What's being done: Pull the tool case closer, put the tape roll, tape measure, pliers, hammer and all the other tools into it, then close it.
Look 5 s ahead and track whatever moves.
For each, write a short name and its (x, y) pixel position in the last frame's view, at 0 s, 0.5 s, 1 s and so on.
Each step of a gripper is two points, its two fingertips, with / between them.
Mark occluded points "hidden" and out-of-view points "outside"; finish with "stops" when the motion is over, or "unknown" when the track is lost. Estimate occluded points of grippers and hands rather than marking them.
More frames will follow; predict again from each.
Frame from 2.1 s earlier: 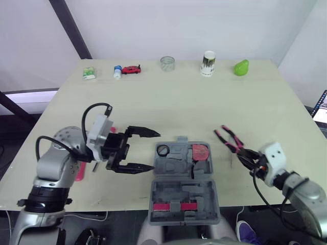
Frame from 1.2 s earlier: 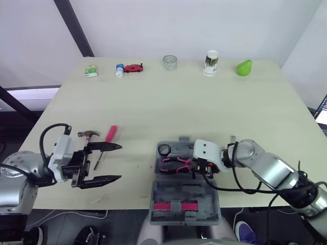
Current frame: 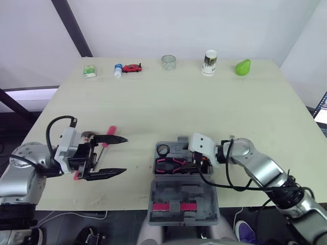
left gripper: (128, 140)/(127, 169) (130, 142)/(128, 171) (131, 143)/(130, 173) (133, 145)/(131, 175) (122, 142)/(127, 166) (107, 145)/(118, 164) (86, 158)/(100, 174) (65, 170)/(81, 184) (98, 173)/(107, 181) (131, 177)/(134, 179) (140, 179)/(141, 180)
right gripper: (181, 169)/(183, 166) (181, 169)/(183, 166) (182, 168)/(183, 165) (182, 168)/(183, 165) (205, 151)/(206, 149) (226, 148)/(230, 144) (245, 165)/(256, 157) (264, 182)/(282, 170) (243, 181)/(253, 174) (223, 180)/(225, 178) (212, 180)/(213, 179)

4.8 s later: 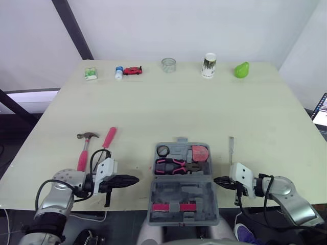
pink and black pliers: (177, 167) (177, 167) (177, 167) (177, 167) (179, 164) (178, 156) (177, 151) (177, 150) stops
grey tool case: (183, 183) (183, 183) (183, 183) (183, 183) (183, 180) (181, 171) (181, 165) (182, 163) stops
black tape roll: (162, 151) (162, 151) (162, 151) (162, 151) (165, 148) (164, 141) (164, 136) stops
pink tape measure: (200, 153) (200, 153) (200, 153) (200, 153) (201, 151) (200, 144) (199, 140) (198, 137) stops
left gripper: (138, 179)/(139, 180) (144, 179)/(144, 181) (149, 179)/(149, 181) (156, 177)/(156, 178) (158, 173)/(158, 174) (157, 164)/(158, 165) (157, 159)/(157, 160) stops
right gripper: (214, 181)/(214, 179) (210, 179)/(211, 178) (207, 179)/(208, 178) (207, 179)/(208, 178) (208, 176)/(208, 175) (206, 168)/(207, 167) (204, 162)/(205, 161) (205, 159)/(206, 158) stops

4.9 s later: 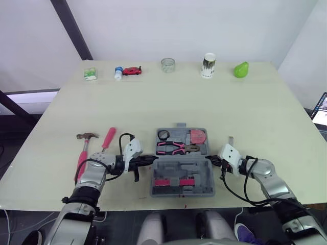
left gripper: (158, 157)/(158, 158) (157, 157)/(158, 158) (157, 158)/(157, 159) (156, 158)/(157, 159) (157, 157)/(157, 158) (127, 156)/(131, 161) (72, 172)/(87, 176) (46, 182)/(67, 186) (76, 166)/(92, 178) (122, 143)/(132, 165) (149, 131)/(153, 160)
right gripper: (205, 158)/(205, 157) (204, 158)/(205, 157) (204, 158)/(204, 157) (204, 158)/(204, 157) (212, 158)/(212, 157) (240, 161)/(240, 160) (271, 180)/(281, 174) (277, 187)/(295, 178) (251, 173)/(270, 164) (225, 154)/(244, 150) (226, 151)/(233, 150)

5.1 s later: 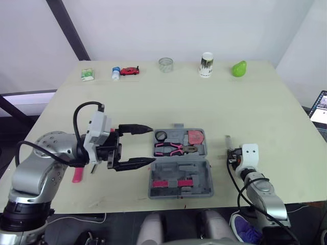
clear tester screwdriver: (229, 151) (234, 146) (206, 154) (179, 162) (173, 165) stops
left gripper: (153, 130)/(156, 159) (151, 133)/(153, 162) (124, 140)/(128, 168) (98, 148)/(103, 174) (96, 150)/(100, 176) (106, 151)/(108, 179) (112, 151)/(112, 180) (114, 151)/(115, 180) stops
right gripper: (228, 151)/(231, 150) (232, 147)/(235, 145) (205, 155)/(208, 153) (179, 164)/(180, 161) (173, 167)/(174, 164) stops

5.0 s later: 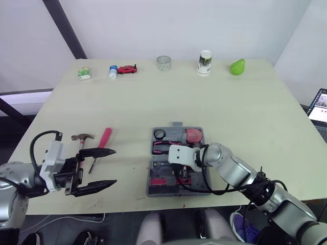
pink-handled hammer: (79, 157) (79, 157) (81, 157) (81, 157) (81, 157) (81, 156) (82, 156) (84, 155) (85, 154) stops
left gripper: (116, 152)/(117, 181) (118, 151)/(119, 179) (106, 152)/(119, 169) (64, 173)/(84, 179) (41, 188)/(63, 190) (42, 186)/(64, 184) (58, 172)/(79, 167) (74, 158)/(94, 151) (82, 149)/(95, 144) (88, 141)/(92, 139) (89, 140)/(92, 138)
right gripper: (175, 165)/(176, 163) (172, 165)/(173, 162) (193, 141)/(195, 139) (263, 172)/(265, 170) (276, 183)/(290, 177) (264, 181)/(280, 169) (237, 170)/(247, 150) (209, 159)/(214, 131) (203, 157)/(207, 127) stops

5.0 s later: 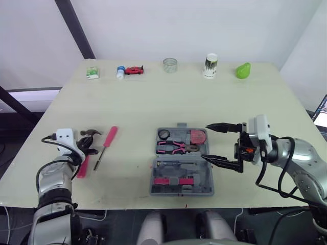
pink-handled hammer: (86, 153) (88, 137) (138, 143) (170, 150) (180, 156) (183, 162) (187, 167) (189, 169) (185, 171) stops
left gripper: (89, 140)/(92, 138) (100, 120)/(103, 121) (155, 133)/(157, 136) (190, 149)/(190, 152) (199, 159)/(200, 162) (202, 164)/(202, 167) (204, 169)/(204, 173) (205, 171)/(205, 175) (205, 169)/(205, 174) (210, 150)/(212, 155) (196, 149)/(197, 157)
right gripper: (201, 156)/(205, 127) (205, 159)/(209, 131) (218, 162)/(224, 135) (229, 166)/(236, 141) (233, 169)/(241, 144) (235, 171)/(242, 146) stops

